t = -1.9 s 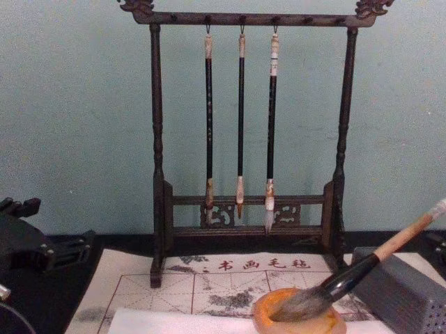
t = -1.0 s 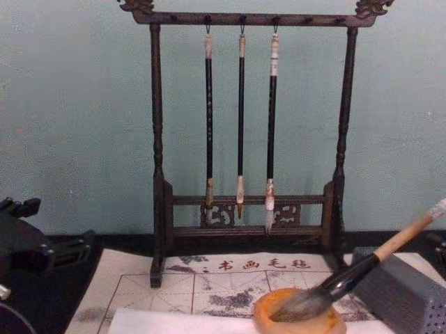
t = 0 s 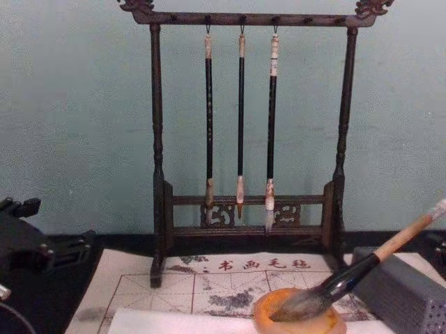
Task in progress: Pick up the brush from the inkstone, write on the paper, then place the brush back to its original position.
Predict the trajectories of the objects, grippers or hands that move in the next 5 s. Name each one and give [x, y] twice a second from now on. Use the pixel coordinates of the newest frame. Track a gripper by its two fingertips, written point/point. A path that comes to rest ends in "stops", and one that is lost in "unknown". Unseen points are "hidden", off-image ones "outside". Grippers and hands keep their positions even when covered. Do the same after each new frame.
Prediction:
robot's right gripper: [433, 237]/outside [433, 237]/outside [432, 231]/outside [422, 229]/outside [419, 210]/outside [401, 201]/[438, 238] [392, 201]/[425, 242] [390, 203]/[421, 246] [392, 199]/[423, 242] [392, 198]/[423, 242] [397, 206]/[417, 234]

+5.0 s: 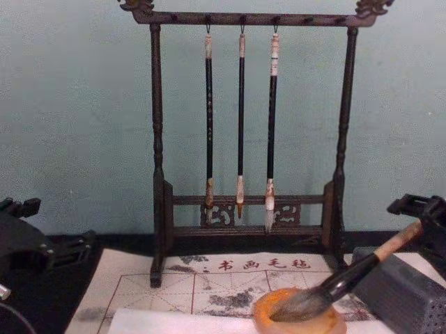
large calligraphy brush with wooden handle: [364, 262] [363, 262] [363, 262] [366, 249] [372, 223] [373, 199] [369, 191] [366, 197] [378, 213] [391, 233] [403, 258]
robot's right gripper: [397, 206]/[417, 234] [406, 216]/[412, 225] [406, 216]/[412, 225] [406, 202]/[412, 210] [405, 167]/[412, 173] [397, 132]/[406, 135] [383, 122]/[392, 122] [373, 128]/[381, 126] [382, 136]/[390, 133] [391, 159]/[395, 154] [404, 175]/[407, 169]

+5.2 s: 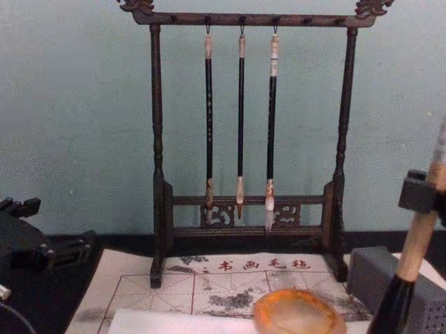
large calligraphy brush with wooden handle: [408, 268] [411, 282] [408, 292] [404, 300] [408, 318] [416, 328] [425, 332] [429, 311] [418, 248] [402, 231] [386, 227]
robot's right gripper: [407, 185]/[410, 179] [407, 200]/[410, 192] [403, 209]/[406, 200] [399, 217]/[402, 208] [401, 233]/[403, 223] [411, 240]/[413, 228] [420, 241]/[420, 229] [430, 226]/[430, 214] [426, 156]/[429, 150] [412, 121]/[418, 124] [410, 141]/[417, 148]

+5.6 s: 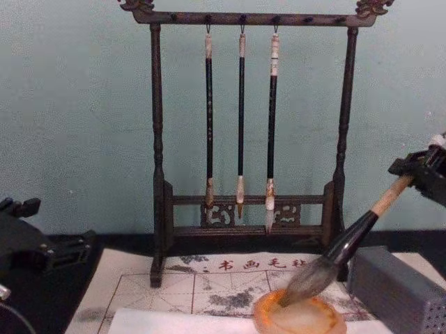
large calligraphy brush with wooden handle: [366, 222] [364, 230] [361, 238] [360, 244] [359, 248] [360, 250] [360, 250] [361, 252] [363, 257] [366, 262] [366, 262]
robot's right gripper: [399, 167]/[406, 175] [400, 180]/[407, 188] [397, 187]/[403, 195] [395, 193]/[402, 201] [396, 197]/[402, 205] [397, 200]/[404, 208] [396, 201]/[403, 209] [396, 200]/[403, 209] [387, 192]/[408, 217] [381, 184]/[416, 224] [382, 184]/[417, 225]

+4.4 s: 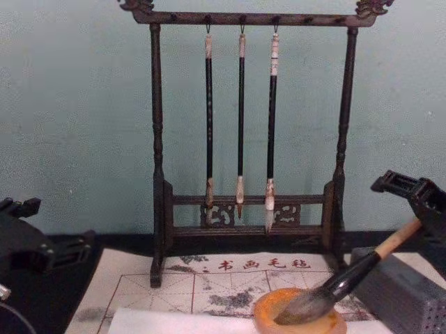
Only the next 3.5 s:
robot's right gripper: [381, 185]/[415, 224] [381, 184]/[416, 224] [395, 195]/[430, 238] [418, 205]/outside [417, 212]/outside [399, 256]/outside [399, 261]/outside [399, 260]/outside

